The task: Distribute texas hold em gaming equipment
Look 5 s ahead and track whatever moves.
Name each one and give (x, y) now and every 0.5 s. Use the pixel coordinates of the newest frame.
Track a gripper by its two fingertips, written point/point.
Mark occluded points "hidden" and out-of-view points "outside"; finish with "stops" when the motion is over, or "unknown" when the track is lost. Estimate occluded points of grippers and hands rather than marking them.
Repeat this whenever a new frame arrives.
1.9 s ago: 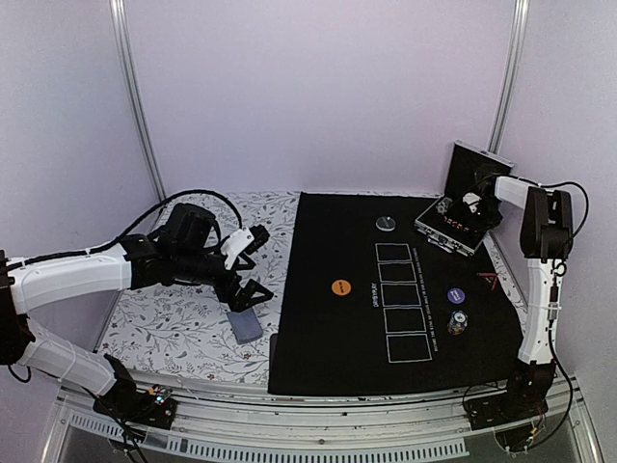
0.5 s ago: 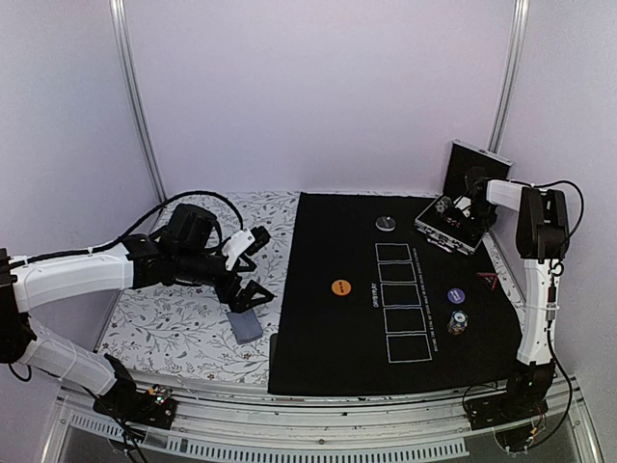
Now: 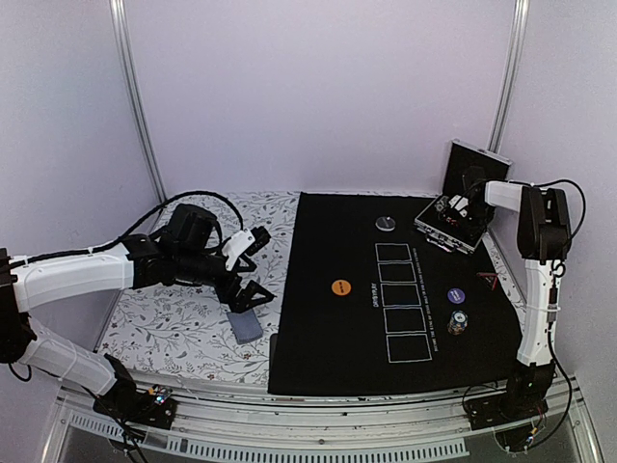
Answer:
blue poker chips: hidden hidden hidden hidden hidden hidden hidden hidden (386, 209) (342, 259) (303, 302)
red poker chip stack: hidden hidden hidden hidden hidden hidden hidden hidden (391, 209) (350, 258) (314, 308)
left gripper: (274, 296)/(256, 266) (274, 296)/(256, 266) (274, 297)/(256, 267) (274, 297)/(256, 267) (274, 298)/(256, 268) (274, 298)/(256, 268) (273, 296)/(256, 266) (273, 295)/(255, 264) (270, 289)/(254, 257) (274, 295)/(261, 258) (281, 312)/(269, 276)
right gripper: (465, 227)/(471, 231) (465, 227)/(471, 231) (466, 226)/(473, 230) (467, 225)/(474, 229) (466, 225)/(473, 229) (466, 225)/(472, 229) (463, 219)/(470, 223) (462, 210)/(469, 215) (421, 205)/(427, 213) (344, 254)/(349, 265) (308, 304)/(313, 315)

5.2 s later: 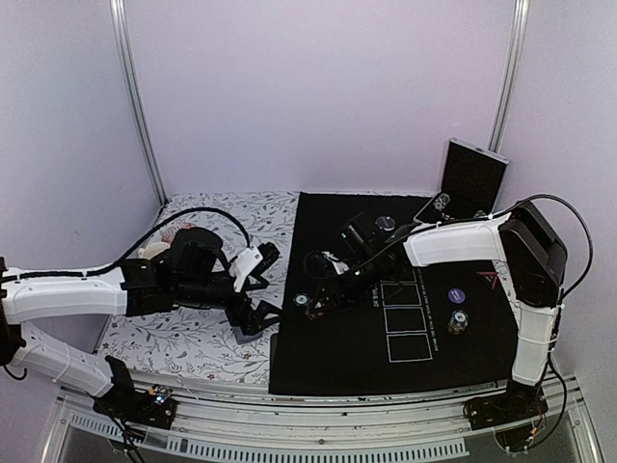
left gripper: (282, 316)/(269, 284) (281, 325)/(272, 297) (292, 336)/(288, 312) (305, 332)/(301, 313) (315, 327)/(309, 312) (316, 326)/(310, 312) (315, 326)/(310, 312) (317, 325)/(312, 311) (319, 323)/(313, 310) (318, 323)/(312, 310) (312, 326)/(309, 310)

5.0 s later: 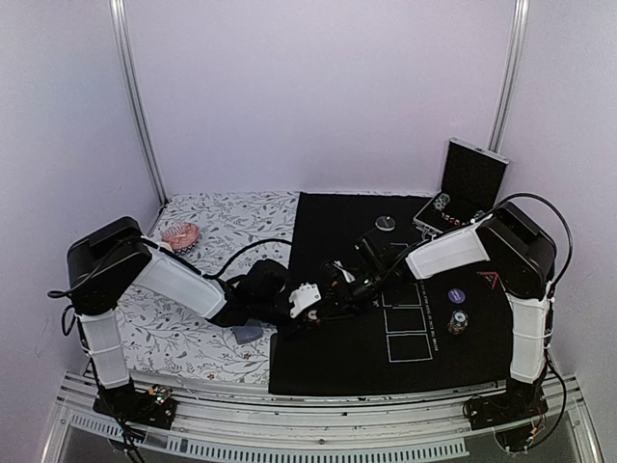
left gripper: (312, 326)/(308, 310) (306, 324)/(302, 308) (302, 318)/(297, 305) (295, 313)/(290, 303) (289, 323)/(287, 317) (292, 316)/(290, 311) (266, 264)/(264, 259) (249, 249)/(248, 245) (245, 253)/(245, 249) stops
right gripper: (314, 308)/(321, 319) (315, 307)/(321, 318) (316, 305)/(322, 315) (317, 303)/(323, 313) (313, 309)/(320, 319) (306, 306)/(314, 315) (296, 303)/(314, 306) (294, 314)/(322, 310) (299, 324)/(322, 319) stops

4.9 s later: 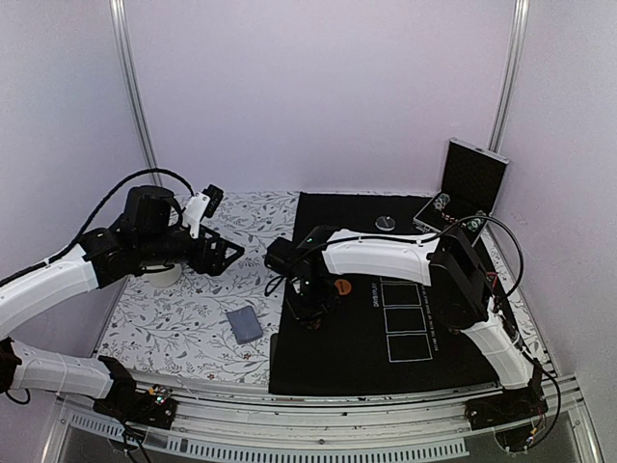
left gripper: (245, 253)/(244, 249) (245, 253)/(244, 249) (246, 253)/(245, 250) (247, 248)/(246, 244) (241, 252)/(240, 248) (245, 257)/(244, 253) (244, 270)/(243, 266) (240, 282)/(239, 278) (234, 276)/(233, 272) (233, 272)/(232, 268) (232, 269)/(231, 265)
right gripper: (304, 324)/(321, 321) (288, 326)/(326, 314) (312, 260)/(328, 266) (434, 247)/(441, 252) (460, 241)/(467, 246) (450, 238)/(457, 243) (393, 258)/(405, 260) (273, 310)/(289, 315) (227, 331)/(240, 345) stops

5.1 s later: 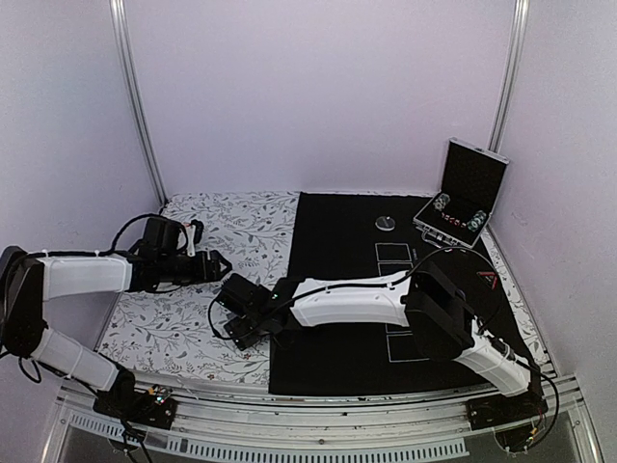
blue-backed card deck: (245, 324) (242, 324) (242, 324) (248, 332) (266, 321) (285, 309) (286, 290) (280, 280) (280, 279) (279, 277) (283, 296)
left gripper: (232, 268)/(231, 264) (232, 256)/(231, 252) (235, 248)/(234, 243) (231, 234)/(230, 229) (237, 268)/(242, 243) (245, 306)/(256, 259) (261, 319)/(272, 264) (271, 310)/(278, 266) (271, 310)/(278, 266) (270, 314)/(277, 261) (243, 311)/(252, 254)
right gripper: (229, 331)/(243, 349) (232, 329)/(247, 350) (233, 328)/(249, 349) (246, 333)/(253, 347) (265, 321)/(271, 336) (286, 306)/(291, 323) (287, 289)/(291, 307) (282, 280)/(286, 299) (281, 279)/(285, 298) (281, 277)/(284, 295) (285, 294)/(289, 309)

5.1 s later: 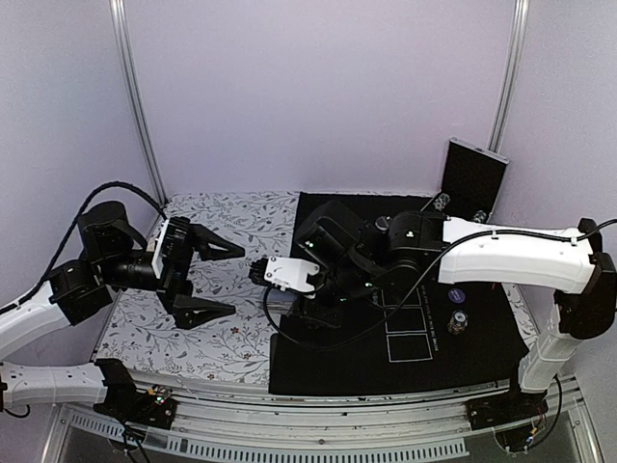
blue-backed card deck: (283, 300) (308, 329) (323, 355) (315, 353) (311, 348) (313, 349) (315, 349) (316, 349) (317, 350) (319, 352) (321, 353)
left gripper: (236, 310)/(246, 253) (250, 313)/(251, 267) (258, 310)/(253, 268) (257, 312)/(253, 269) (266, 321)/(261, 290) (275, 326)/(272, 304) (285, 331)/(283, 317) (294, 335)/(293, 329) (301, 338)/(300, 332) (307, 346)/(308, 339) (312, 350)/(313, 344)
right gripper: (286, 298)/(290, 313) (313, 326)/(319, 340) (326, 352)/(330, 364) (322, 358)/(327, 374) (321, 358)/(326, 372) (329, 358)/(331, 371) (337, 357)/(337, 369) (344, 357)/(342, 367) (341, 355)/(339, 365) (337, 352)/(337, 361) (337, 349)/(337, 359)

